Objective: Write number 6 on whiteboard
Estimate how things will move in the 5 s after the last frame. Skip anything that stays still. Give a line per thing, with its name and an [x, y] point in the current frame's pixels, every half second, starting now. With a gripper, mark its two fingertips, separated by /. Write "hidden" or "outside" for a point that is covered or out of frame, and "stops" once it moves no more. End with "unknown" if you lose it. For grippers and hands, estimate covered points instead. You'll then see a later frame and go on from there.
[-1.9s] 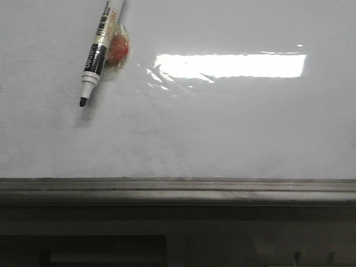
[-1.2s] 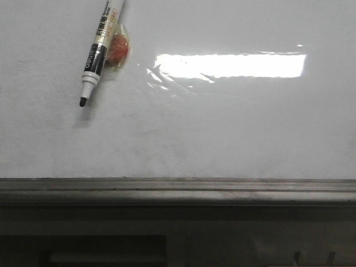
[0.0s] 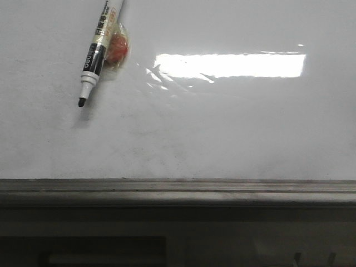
black whiteboard marker with taped red magnet: [105, 38] [105, 38] [105, 38] [105, 38] [105, 38] [108, 24] [131, 35] [167, 69] [175, 67] [180, 58] [251, 11]
left gripper: outside outside outside [107, 62]/[59, 71] [110, 68]/[76, 68] [108, 62]/[87, 50] [119, 79]/[102, 58] [141, 120]/[126, 91] [151, 111]/[132, 96] [163, 91]/[137, 100] outside
right gripper: outside outside outside outside outside outside outside [260, 37]/[268, 48] [227, 39]/[238, 55] [205, 27]/[220, 51] outside

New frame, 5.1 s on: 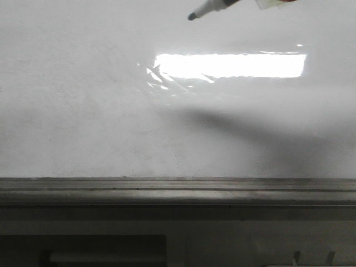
black whiteboard marker with taped red magnet: [268, 0] [300, 0] [269, 88] [271, 17] [259, 25] [250, 26] [241, 28] [232, 27] [212, 9] hidden [76, 27]
left gripper: outside outside outside outside outside outside [230, 66]/[188, 70] [222, 60]/[188, 63] [210, 33]/[182, 34] outside [85, 36]/[58, 42]
right gripper: outside outside [287, 75]/[301, 82] [291, 4]/[305, 14] [291, 8]/[304, 19] [281, 7]/[294, 20] [272, 6]/[283, 20] [271, 6]/[283, 22] [276, 0]/[294, 19] outside outside

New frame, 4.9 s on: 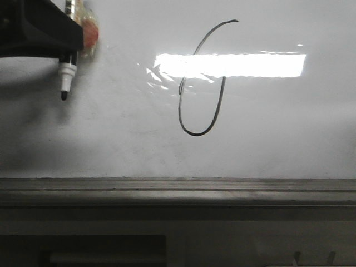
black whiteboard marker with taped red magnet: [75, 26] [80, 32] [86, 38] stops
left gripper: [82, 39]/[60, 43] [96, 26]/[51, 35] [110, 12]/[41, 27] outside outside outside outside outside outside outside outside

